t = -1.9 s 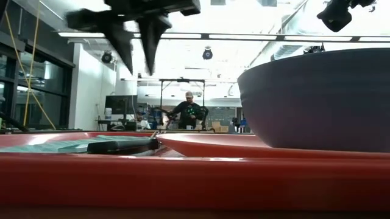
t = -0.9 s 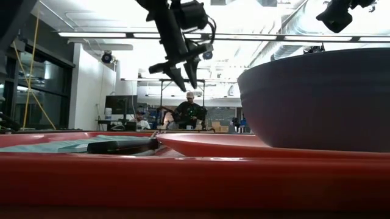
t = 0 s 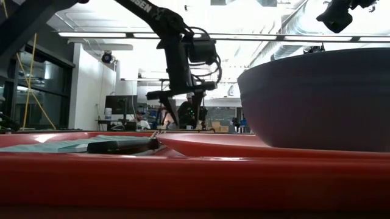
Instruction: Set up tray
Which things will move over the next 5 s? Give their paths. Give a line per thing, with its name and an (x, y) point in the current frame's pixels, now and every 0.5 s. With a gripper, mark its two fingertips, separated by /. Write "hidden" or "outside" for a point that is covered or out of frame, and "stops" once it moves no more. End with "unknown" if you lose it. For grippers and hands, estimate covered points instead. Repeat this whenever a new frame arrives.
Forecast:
spoon with teal handle: hidden hidden hidden hidden (189, 127) (182, 93) (164, 33) hidden (74, 14) (70, 40) (79, 80)
robot's left gripper: (178, 124)/(197, 121) (177, 135)/(197, 133) (176, 144)/(196, 143) (176, 145)/(185, 145) (177, 142)/(180, 142) (183, 98)/(185, 98) (169, 37)/(171, 36) outside (97, 10)/(100, 8) (72, 37)/(77, 36) (89, 100)/(95, 100)

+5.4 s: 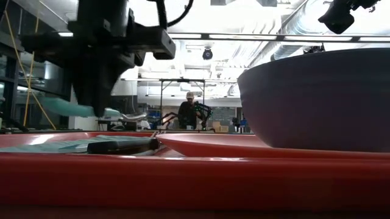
spoon with teal handle: (90, 110) (61, 92) (61, 127) (69, 128) (76, 144) (72, 144) stops
knife with black handle: (122, 146) (122, 146) (122, 146) (122, 146) (119, 146) (112, 147) stops
robot's left gripper: (91, 116)/(98, 116) (64, 100)/(70, 100) (63, 132)/(70, 133) (71, 134)/(78, 135) (78, 152)/(86, 153) (65, 147)/(84, 151) (74, 105)/(96, 109) (163, 71)/(172, 69) (139, 28)/(143, 27) (107, 32)/(110, 31) (96, 50)/(98, 48)
robot's right gripper: (332, 1)/(320, 18) (332, 1)/(320, 18) (332, 1)/(320, 18) outside/(321, 18) outside/(322, 18) (336, 1)/(322, 19) (335, 0)/(322, 18) outside/(319, 17) outside/(310, 11) outside/(269, 4) (224, 3)/(224, 18)

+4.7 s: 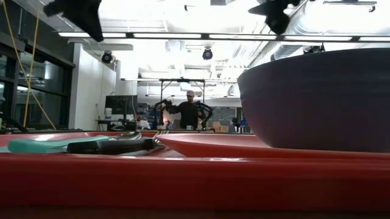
spoon with teal handle: (72, 143) (72, 143) (72, 143) (72, 143) (72, 143) (72, 143) (72, 143) (72, 143) (67, 143) (59, 143) (58, 143)
knife with black handle: (112, 147) (112, 147) (112, 147) (112, 147) (112, 147) (112, 147) (112, 147) (113, 147) (105, 147) (87, 146) (74, 144)
fork with grey handle: (147, 148) (147, 148) (147, 148) (147, 148) (147, 148) (147, 148) (147, 148) (147, 148) (141, 148) (129, 149) (125, 148)
red tray: (195, 168) (195, 168) (195, 168) (195, 168) (195, 168) (195, 168) (195, 168) (195, 168) (192, 169) (188, 171) (188, 171)
coral red plate: (280, 147) (280, 147) (280, 147) (280, 147) (280, 147) (280, 147) (280, 147) (280, 147) (276, 148) (269, 148) (269, 148)
grey-purple bowl: (324, 100) (324, 100) (324, 100) (324, 100) (324, 100) (324, 100) (324, 100) (324, 100) (321, 100) (315, 100) (315, 100)
robot's left gripper: (101, 40)/(103, 40) (89, 55)/(89, 54) (85, 46)/(85, 44) (90, 37)/(89, 35) (90, 36)/(89, 34) (92, 32)/(91, 30) stops
robot's right gripper: outside/(248, 6) (216, 24)/(218, 34) (195, 66)/(198, 71) (189, 110)/(189, 110) (180, 118)/(180, 118) (179, 129)/(179, 129) (177, 143)/(177, 143) (173, 142)/(173, 142) (168, 149)/(168, 149) (152, 142)/(152, 142) (137, 132)/(137, 132)

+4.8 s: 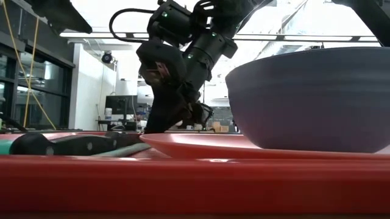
knife with black handle: (76, 144) (72, 144) (72, 144) (70, 144) (63, 147) (60, 148) stops
robot's right gripper: (142, 136)/(142, 136) (134, 129)/(134, 129) (141, 133)/(141, 133) (141, 137)/(141, 137) (135, 134)/(135, 134) (130, 122)/(130, 122) (136, 124)/(136, 124) (132, 108)/(132, 108) (143, 96)/(143, 96) (121, 95)/(121, 95) (122, 109)/(122, 109)

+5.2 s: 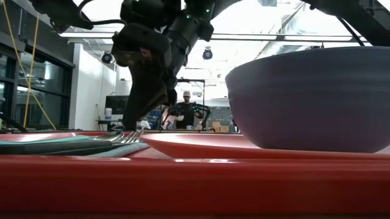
robot's right gripper: (122, 120)/(122, 120) (116, 126)/(116, 126) (119, 132)/(119, 132) (117, 134)/(117, 134) (111, 130)/(111, 130) (122, 129)/(122, 129) (145, 133)/(145, 133) (140, 131)/(140, 131) (126, 124)/(126, 124) (143, 132)/(143, 132) (141, 131)/(141, 131)

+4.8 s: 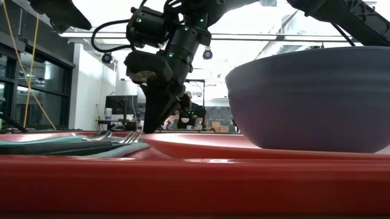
robot's left gripper: (91, 28)/(90, 25) (91, 29)/(89, 26) (90, 29)/(89, 26) (90, 29)/(89, 26) (90, 29)/(89, 26) (92, 26)/(91, 23) (93, 31)/(92, 28) (91, 33)/(90, 29) (92, 33)/(90, 29) (88, 36)/(87, 33) (88, 36)/(87, 33)
robot's right gripper: (143, 132)/(143, 132) (147, 140)/(147, 140) (128, 131)/(128, 131) (112, 120)/(112, 120) (119, 127)/(119, 127) (109, 59)/(109, 59) (63, 16)/(63, 16) (41, 84)/(41, 84) (55, 114)/(55, 114) (123, 134)/(123, 134) (135, 132)/(135, 132)

